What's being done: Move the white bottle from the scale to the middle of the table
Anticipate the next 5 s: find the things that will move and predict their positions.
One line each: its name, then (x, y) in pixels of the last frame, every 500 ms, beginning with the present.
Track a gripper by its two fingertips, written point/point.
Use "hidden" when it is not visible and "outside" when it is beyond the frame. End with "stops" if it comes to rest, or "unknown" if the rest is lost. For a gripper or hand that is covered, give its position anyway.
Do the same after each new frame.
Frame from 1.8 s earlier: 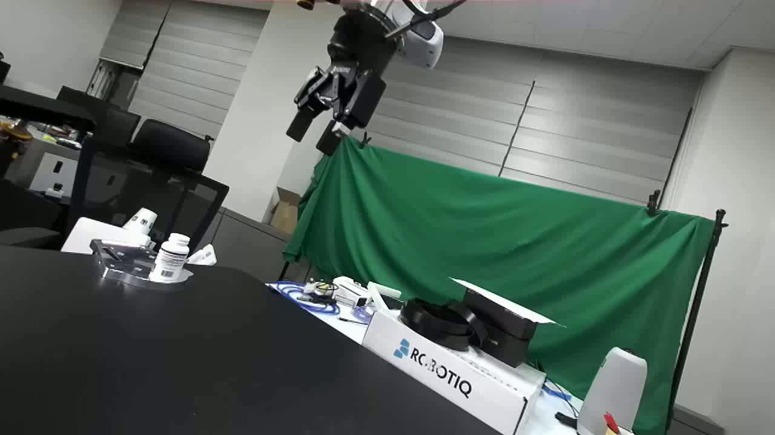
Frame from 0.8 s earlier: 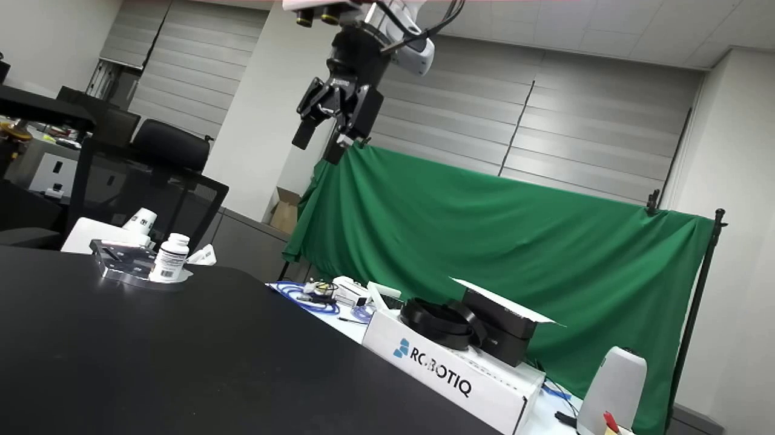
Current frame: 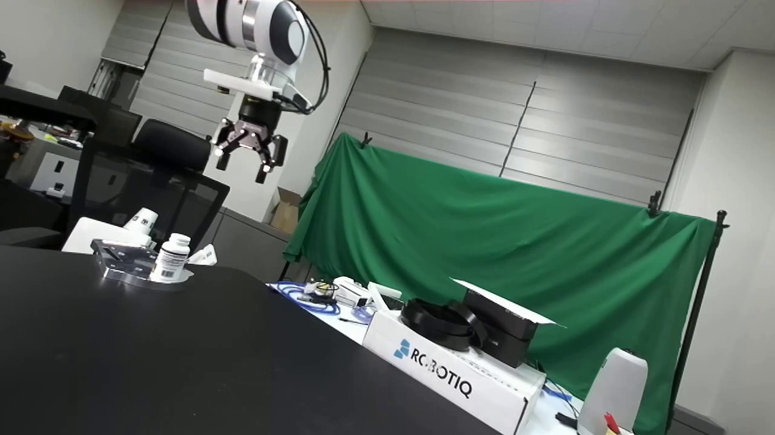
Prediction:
gripper: (258, 183)/(223, 170) (231, 191)/(194, 178) (235, 191)/(198, 179) (254, 213)/(218, 203) (244, 220)/(210, 209) (219, 227)/(186, 213) (206, 229)/(174, 214) (206, 228)/(173, 214) (206, 229)/(173, 214) (205, 232)/(172, 217) (202, 239)/(168, 224)

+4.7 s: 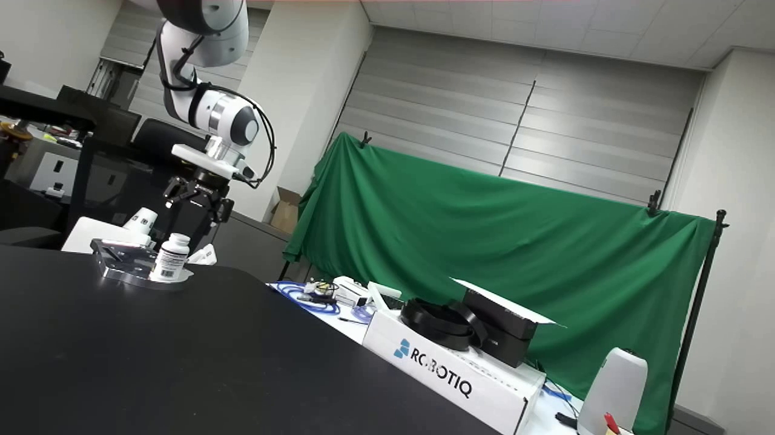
white pill bottle: (170, 259) (170, 259) (170, 259) (175, 256) (191, 249) (204, 247) (210, 255) (215, 263) (170, 277) (122, 291) (94, 303)
gripper: (204, 234)/(171, 220) (199, 242)/(165, 227) (190, 248)/(166, 238) (191, 248)/(174, 241) (204, 241)/(187, 234) (226, 233)/(209, 227) (250, 236)/(233, 231) (239, 246)/(221, 241) (168, 260)/(151, 254) (132, 269)/(116, 259) (115, 283)/(102, 271)

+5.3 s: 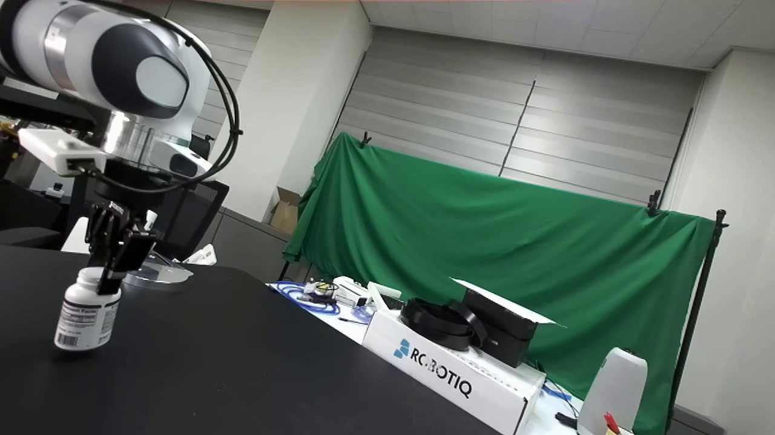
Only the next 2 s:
gripper: (108, 290)/(97, 277) (103, 298)/(93, 284) (113, 296)/(96, 273) (142, 264)/(118, 242) (145, 251)/(119, 230)

